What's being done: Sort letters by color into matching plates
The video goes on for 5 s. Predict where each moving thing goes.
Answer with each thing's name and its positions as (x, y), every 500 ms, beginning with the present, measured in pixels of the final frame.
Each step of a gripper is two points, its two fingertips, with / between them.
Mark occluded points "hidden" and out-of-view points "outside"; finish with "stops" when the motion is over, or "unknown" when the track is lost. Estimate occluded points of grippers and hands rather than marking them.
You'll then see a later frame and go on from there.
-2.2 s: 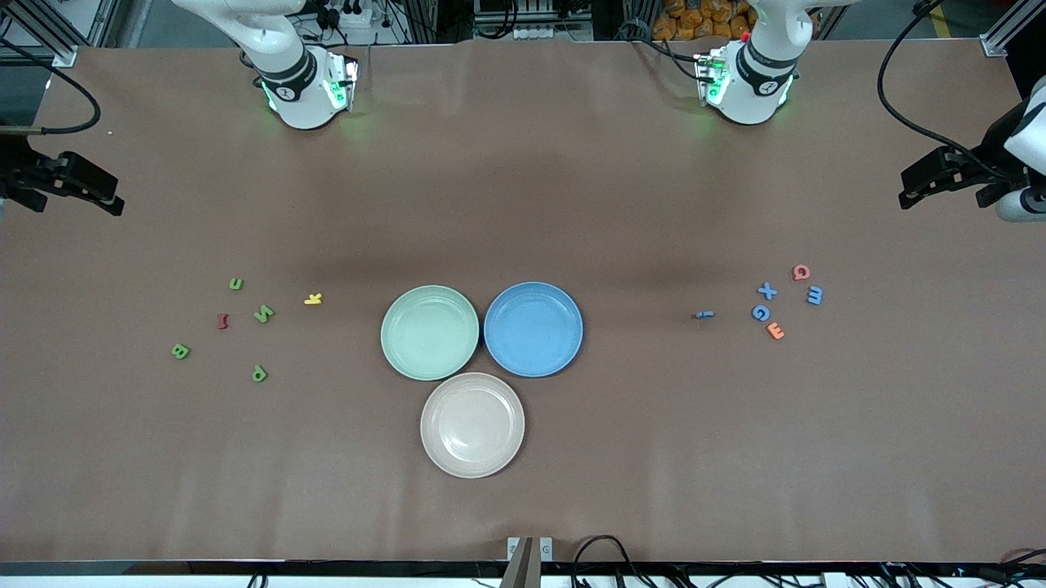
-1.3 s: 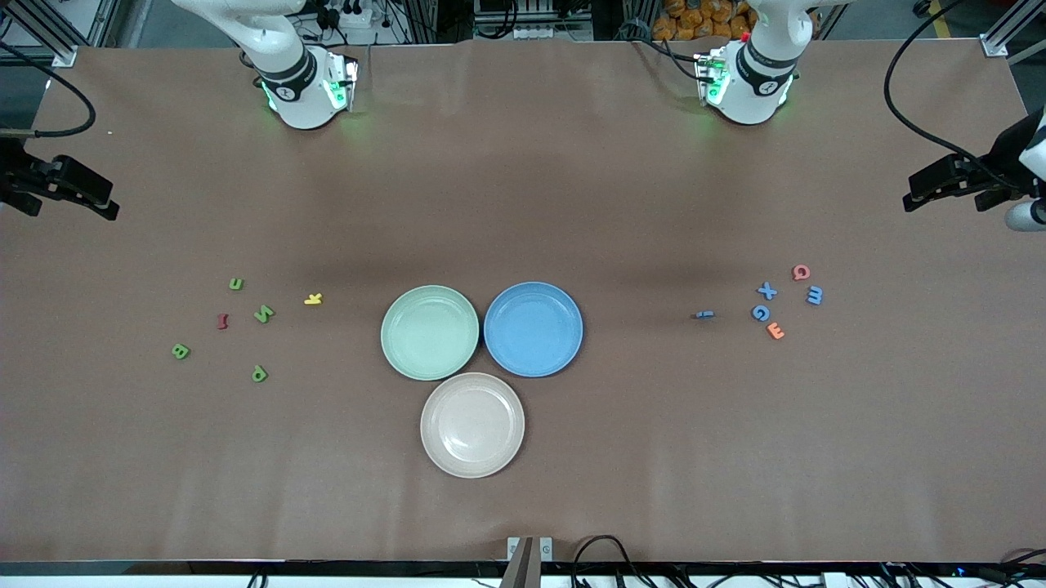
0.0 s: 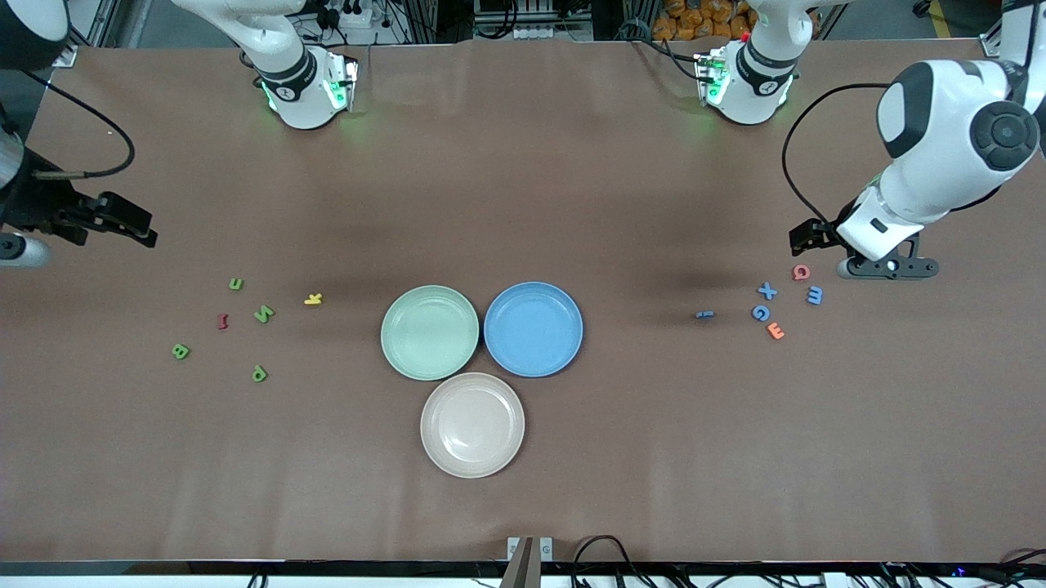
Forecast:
robot's left gripper: (796, 253)/(846, 254) (776, 269)/(823, 269) (758, 288)/(802, 287) (747, 303)/(790, 300) (742, 312)/(784, 309) (740, 314)/(781, 312) (741, 315)/(781, 312) (753, 317)/(770, 315) (754, 319)/(769, 317) (741, 324)/(757, 322) (686, 314)/(702, 310)
robot's right gripper: (90, 240)/(153, 241) (134, 264)/(189, 270) (171, 286)/(218, 299) (192, 302)/(231, 322) (206, 312)/(241, 334) (218, 319)/(250, 342) (225, 314)/(254, 338) (230, 307)/(258, 330) (237, 304)/(265, 327) (247, 308)/(271, 329) (253, 309)/(271, 326)

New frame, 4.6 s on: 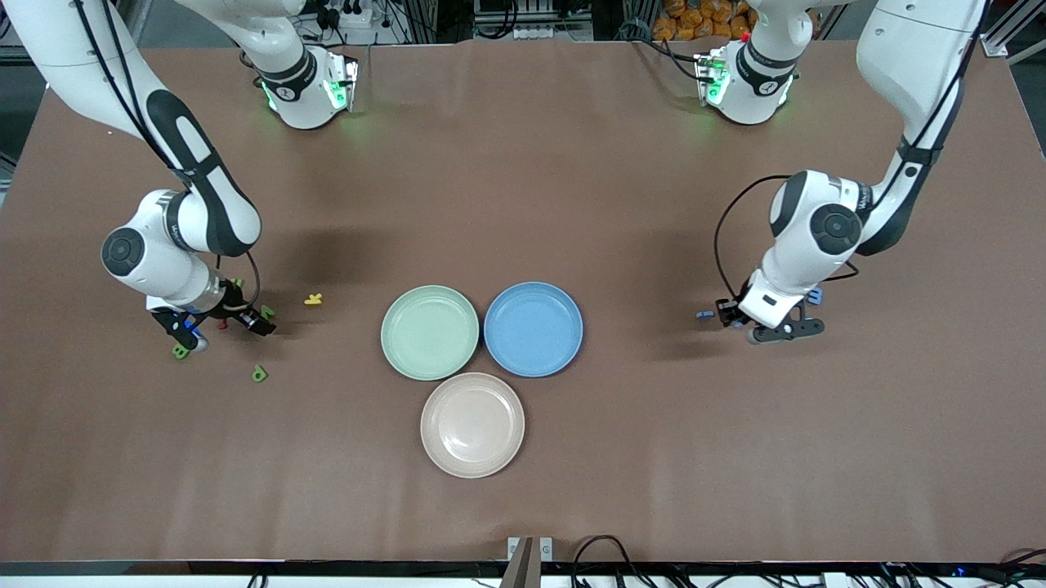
green letter N: (263, 314) (263, 314) (263, 314) (263, 314) (263, 314) hidden hidden hidden (420, 317) (419, 327) (418, 332)
robot's left gripper: (728, 324)/(743, 322) (667, 310)/(683, 305) (620, 293)/(637, 291) (581, 288)/(598, 287) (543, 287)/(559, 287) (538, 291)/(558, 291) (536, 297)/(579, 296) (585, 325)/(629, 320) (618, 331)/(663, 329) (677, 333)/(723, 336) (695, 330)/(742, 334)
robot's right gripper: (249, 309)/(271, 328) (254, 308)/(272, 325) (257, 309)/(271, 321) (259, 310)/(269, 319) (260, 310)/(271, 318) (269, 319)/(282, 325) (304, 321)/(319, 324) (343, 319)/(359, 320) (395, 323)/(412, 323) (394, 328)/(427, 330) (347, 345)/(390, 351)

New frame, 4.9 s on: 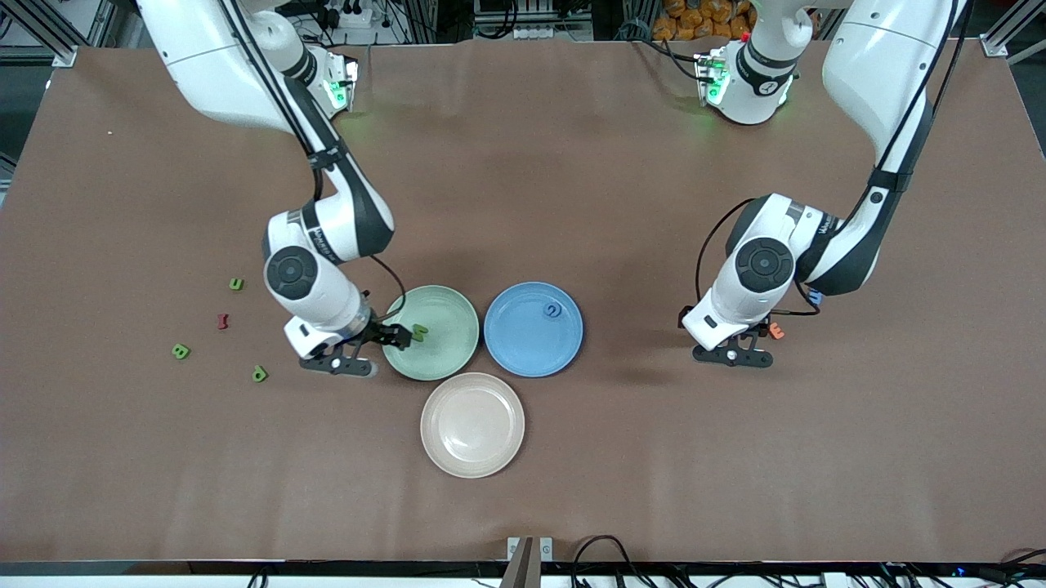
robot's left gripper: (693, 331)/(741, 335) (727, 331)/(773, 335) (743, 320)/(788, 321) (766, 316)/(809, 307) (770, 305)/(810, 288) (771, 301)/(807, 278) (768, 308)/(798, 283) (753, 305)/(780, 280) (743, 308)/(767, 282) (753, 310)/(778, 283) (753, 310)/(778, 284)
robot's right gripper: (358, 341)/(401, 346) (300, 356)/(341, 367) (258, 357)/(296, 373) (237, 355)/(273, 374) (240, 360)/(273, 380) (242, 363)/(274, 384) (251, 368)/(274, 383) (256, 374)/(267, 381) (273, 370)/(285, 375) (314, 358)/(327, 362) (363, 344)/(376, 348)

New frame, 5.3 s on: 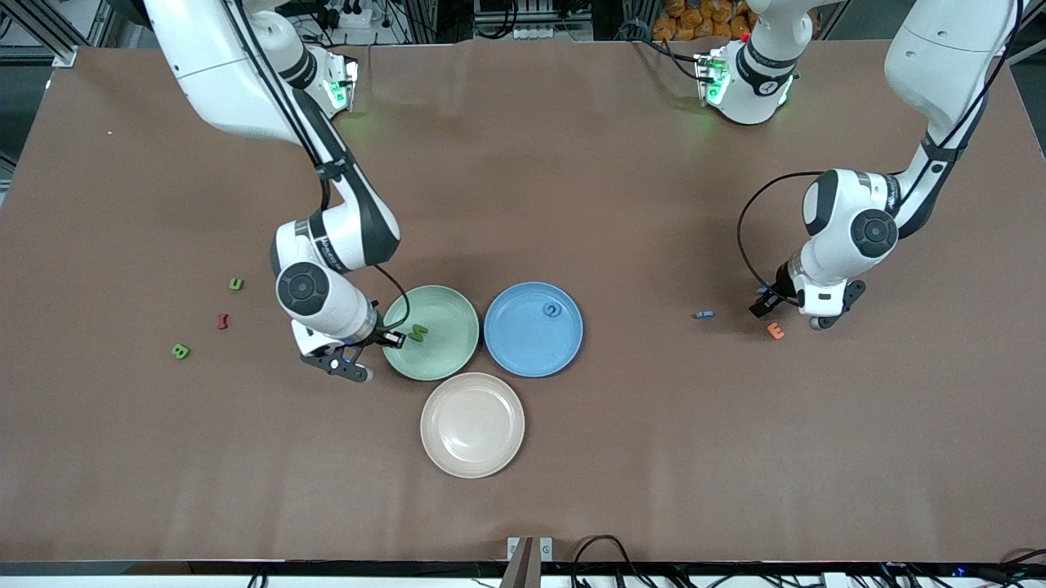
blue letter X: (767, 291) (767, 295) (767, 300) (760, 309) hidden hidden hidden hidden (549, 335) stops
robot's left gripper: (758, 307)/(774, 290) (761, 303)/(771, 293) (764, 310)/(774, 300) (746, 323)/(756, 313) (693, 329)/(704, 318) (633, 334)/(645, 324) (586, 336)/(599, 328) (559, 338)/(571, 329) (545, 333)/(568, 320) (564, 346)/(601, 326) (595, 343)/(636, 328)
robot's right gripper: (378, 338)/(391, 342) (404, 325)/(417, 329) (393, 322)/(422, 333) (351, 337)/(391, 348) (311, 349)/(354, 358) (274, 352)/(318, 358) (237, 338)/(281, 343) (224, 324)/(265, 332) (210, 307)/(250, 313) (204, 296)/(244, 299) (211, 285)/(250, 288)

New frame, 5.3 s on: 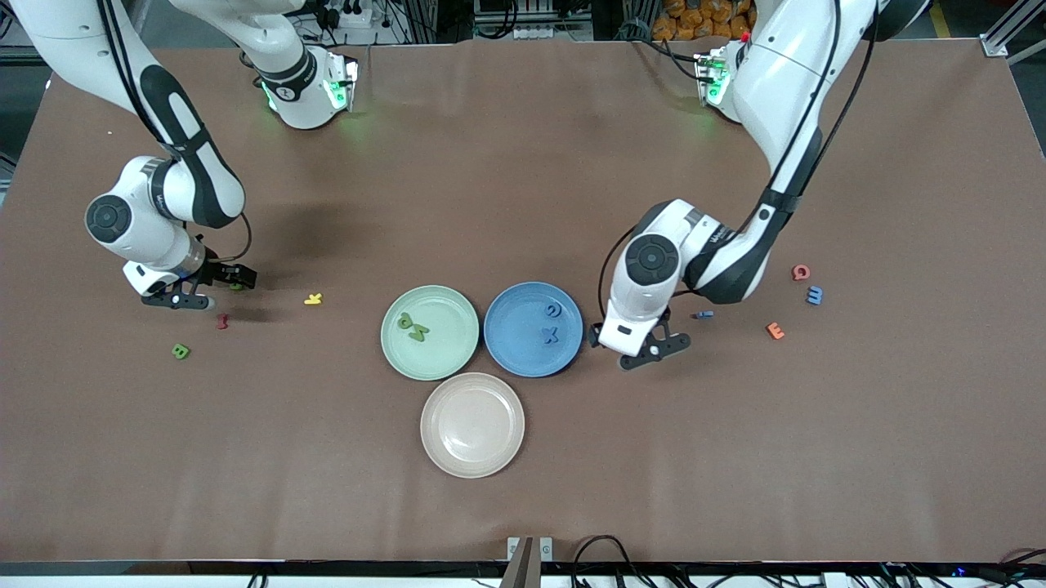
robot's left gripper: (604, 344)/(645, 328) (658, 364)/(694, 339) (694, 369)/(724, 336) (700, 369)/(724, 332) (713, 363)/(730, 323) (719, 350)/(729, 308) (720, 324)/(726, 283) (716, 312)/(723, 272) (711, 317)/(714, 278) (715, 324)/(717, 285) (709, 329)/(711, 290)
robot's right gripper: (212, 281)/(251, 284) (208, 280)/(244, 282) (212, 281)/(245, 282) (220, 282)/(248, 283) (223, 282)/(248, 283) (225, 282)/(245, 283) (227, 282)/(241, 283) (228, 282)/(240, 283) (232, 286)/(243, 286) (240, 292)/(251, 293) (280, 305)/(291, 307)

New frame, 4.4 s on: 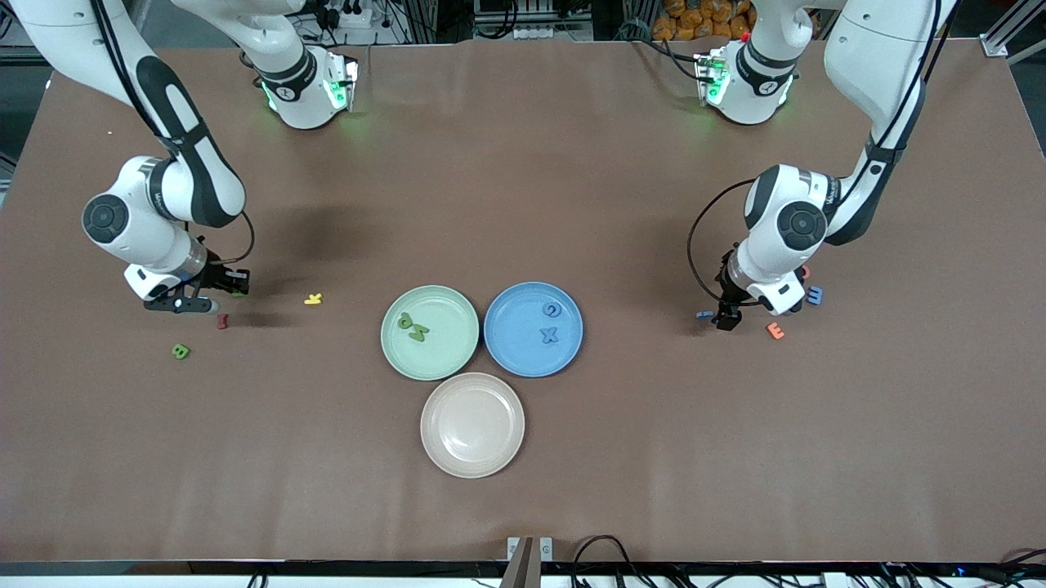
thin blue letter i: (703, 315) (703, 315) (703, 315) hidden hidden hidden hidden hidden hidden hidden (507, 312)
green letter U: (237, 289) hidden hidden hidden hidden hidden (428, 345) stops
robot's left gripper: (717, 322)/(719, 283) (710, 328)/(712, 289) (707, 329)/(710, 291) (702, 319)/(703, 304) (703, 316)/(703, 312) (697, 330)/(698, 325) (664, 333)/(665, 329) (617, 332)/(619, 328) (574, 330)/(576, 326) (532, 320)/(535, 317) (516, 324)/(529, 313)
robot's right gripper: (234, 289)/(245, 289) (266, 301)/(277, 303) (319, 312)/(330, 315) (371, 325)/(382, 329) (408, 332)/(418, 337) (406, 328)/(432, 342) (348, 344)/(386, 359) (282, 357)/(321, 368) (224, 355)/(261, 369) (185, 340)/(219, 359) (153, 328)/(185, 350)

